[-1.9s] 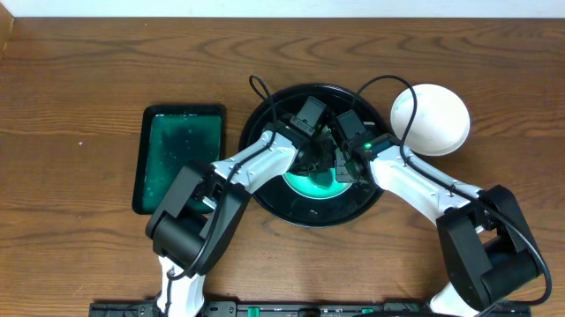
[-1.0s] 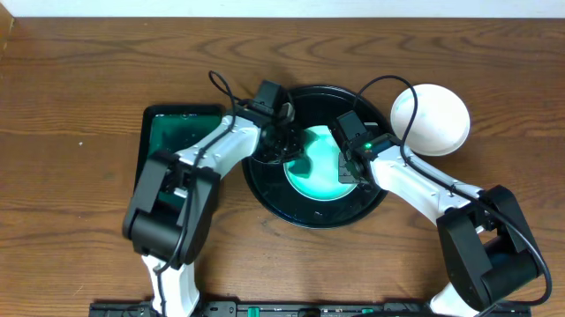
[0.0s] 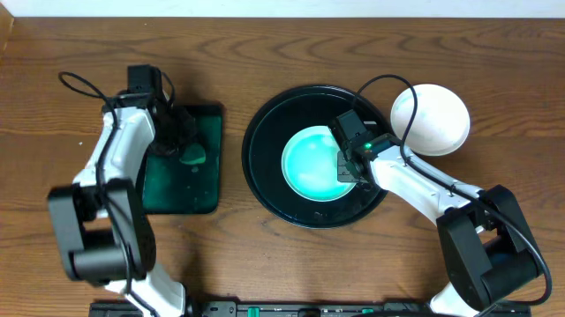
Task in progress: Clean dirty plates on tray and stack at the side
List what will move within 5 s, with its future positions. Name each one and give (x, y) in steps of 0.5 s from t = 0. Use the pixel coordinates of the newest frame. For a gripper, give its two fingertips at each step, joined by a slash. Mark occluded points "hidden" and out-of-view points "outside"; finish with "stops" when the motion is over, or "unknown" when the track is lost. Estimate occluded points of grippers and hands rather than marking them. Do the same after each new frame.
mint green plate: (319, 164) (318, 164) (309, 158) (336, 143) (349, 139) (348, 139) (347, 139) (342, 135) (334, 131) (336, 129) (351, 124)
robot's left gripper: (188, 141)/(190, 140) (176, 155)/(199, 141) (165, 145)/(193, 128) (171, 150)/(201, 134) stops
robot's right gripper: (358, 169)/(358, 169) (358, 168)/(358, 168) (349, 150)/(349, 150) (367, 114)/(367, 114) (361, 128)/(373, 126) (361, 150)/(381, 157) (370, 151)/(385, 161) (372, 146)/(377, 149) (373, 142)/(373, 142) (377, 128)/(377, 128) (384, 108)/(384, 108)

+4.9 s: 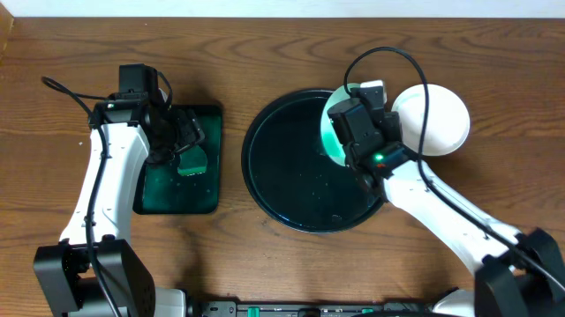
mint green plate: (350, 125) (351, 122) (360, 126) (359, 128) (352, 129) (374, 114) (425, 109) (436, 114) (428, 115) stops
robot's left gripper: (172, 152)/(202, 135) (172, 152)/(202, 135) (172, 152)/(202, 135) (172, 152)/(202, 135) (172, 154)/(202, 137) (172, 154)/(203, 137) (172, 154)/(203, 137) (172, 154)/(203, 137) (172, 154)/(202, 137) (160, 150)/(192, 134) (149, 133)/(187, 120)
robot's right gripper: (382, 113)/(382, 113) (368, 104)/(368, 104) (359, 102)/(359, 102) (351, 106)/(351, 106) (357, 117)/(357, 117) (395, 110)/(395, 110) (479, 121)/(479, 121) (474, 131)/(474, 131) (447, 120)/(473, 138) (421, 98)/(470, 107) (423, 101)/(481, 100)

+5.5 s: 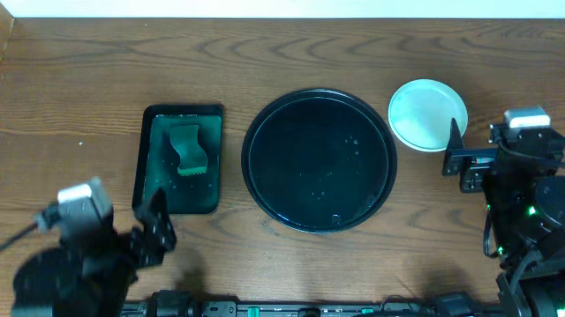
robot's left gripper: (113, 199)/(160, 188) (116, 245)/(164, 234) (118, 248)/(165, 237) (118, 248)/(165, 237) (102, 226)/(156, 222) (111, 167)/(166, 170) (145, 171)/(191, 175) (155, 166)/(198, 170) (169, 177)/(207, 181) stops
robot's right gripper: (453, 121)/(524, 115) (442, 162)/(506, 153) (440, 176)/(501, 166) stops

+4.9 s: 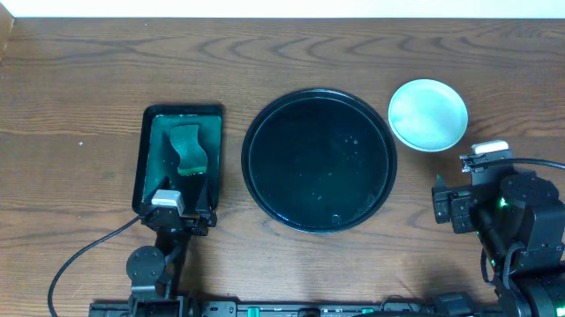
robot's right gripper: (439, 177)/(500, 167) (439, 177)/(500, 167) (439, 177)/(500, 167) (439, 177)/(500, 167) (435, 171)/(492, 170) (422, 172)/(472, 168) (407, 182)/(452, 178) stops

